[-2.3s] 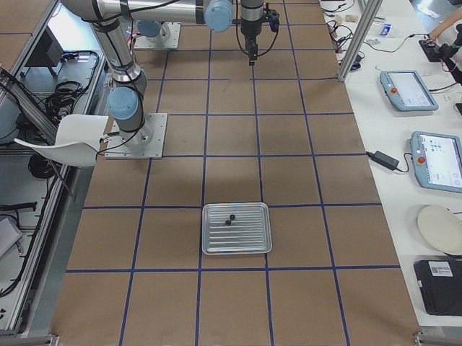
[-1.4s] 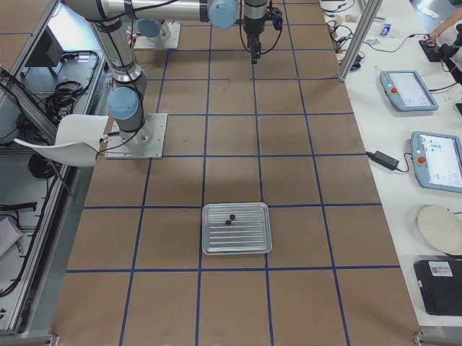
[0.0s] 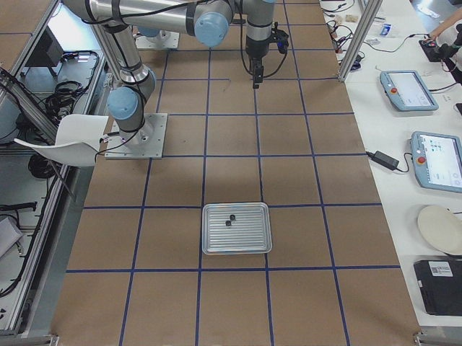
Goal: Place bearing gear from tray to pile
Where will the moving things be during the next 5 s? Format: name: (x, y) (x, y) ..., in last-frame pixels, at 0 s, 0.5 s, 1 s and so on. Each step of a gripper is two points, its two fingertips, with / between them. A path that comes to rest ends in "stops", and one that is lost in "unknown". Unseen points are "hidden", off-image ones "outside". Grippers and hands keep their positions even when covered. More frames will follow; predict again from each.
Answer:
robot's right gripper: (253, 73)/(255, 89) (252, 99)/(248, 120) (253, 123)/(253, 144) (247, 171)/(250, 194) (237, 205)/(239, 228) (227, 209)/(229, 231) (222, 212)/(225, 232) (223, 215)/(226, 232) (222, 215)/(227, 232) (223, 217)/(230, 233) (225, 218)/(232, 230)

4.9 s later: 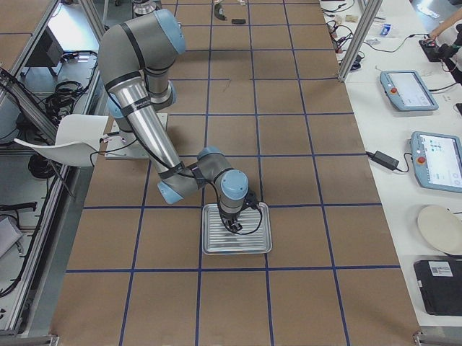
small black bearing gear: hidden hidden hidden hidden (254, 170) (245, 130) (234, 85) (230, 72) stops
robot's left gripper: outside outside outside outside outside outside outside outside outside outside (238, 12)/(235, 22)
robot's right gripper: (224, 218)/(231, 231) (226, 219)/(232, 229) (226, 222)/(229, 227) (230, 215)/(233, 220) (249, 170)/(252, 175) (252, 114)/(253, 118) (237, 77)/(236, 80) (227, 70)/(226, 73) (234, 66)/(231, 73) (252, 82)/(247, 95) (259, 125)/(254, 142)

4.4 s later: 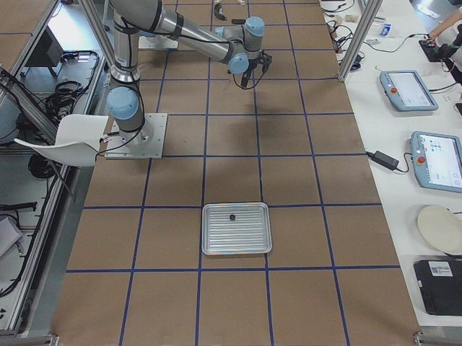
small black bearing gear: (229, 71) (229, 71) (229, 71) (229, 71) (229, 71) (228, 72) (227, 72) (230, 69) (237, 55) (252, 22) hidden
small black bearing gear: (232, 217) (232, 217) (232, 217) (232, 217) (232, 217) (232, 217) hidden hidden hidden hidden (254, 159)
robot's left gripper: outside (239, 4)/(237, 13) (233, 37)/(230, 46) (228, 52)/(224, 62) (229, 60)/(225, 69) (229, 63)/(225, 73) (229, 66)/(225, 74) (227, 69)/(226, 72) (236, 56)/(235, 58) (252, 18)/(252, 20) outside
robot's right gripper: (248, 76)/(244, 88) (258, 113)/(254, 128) (253, 157)/(248, 176) (242, 178)/(240, 199) (235, 202)/(235, 222) (233, 211)/(235, 228) (230, 211)/(231, 224) (231, 213)/(232, 222) (232, 215)/(233, 222) (233, 215)/(234, 221) (248, 179)/(248, 184)

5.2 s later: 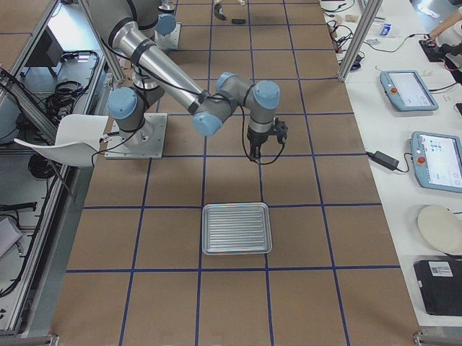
small black bearing gear: (254, 159) (250, 108) (241, 79) (238, 72) stops
robot's left gripper: outside outside (232, 1)/(232, 3) (232, 2)/(232, 5) outside/(240, 2) outside/(254, 5) (255, 22)/(256, 31) (247, 43)/(245, 53) (239, 54)/(237, 64) (235, 59)/(233, 68) (236, 64)/(234, 72)
robot's right gripper: (252, 157)/(253, 162) (251, 104)/(250, 108) (241, 77)/(241, 79) (234, 68)/(234, 71) (239, 61)/(239, 70) (255, 61)/(257, 75) (254, 50)/(256, 64) (246, 40)/(249, 54) (245, 42)/(247, 57) stops

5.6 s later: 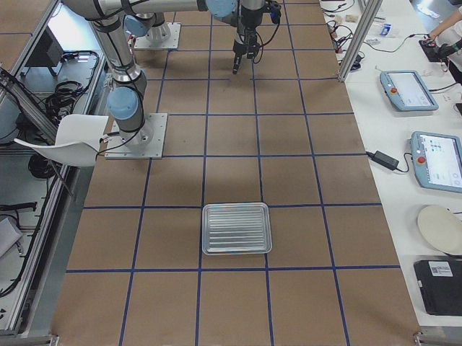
robot's left gripper: (235, 67)/(234, 72) (238, 62)/(238, 65) (250, 30)/(250, 33) (248, 5)/(247, 7) (239, 5)/(239, 7) (234, 9)/(233, 11) (231, 9)/(230, 11) (232, 6)/(230, 11) outside/(236, 6) outside outside

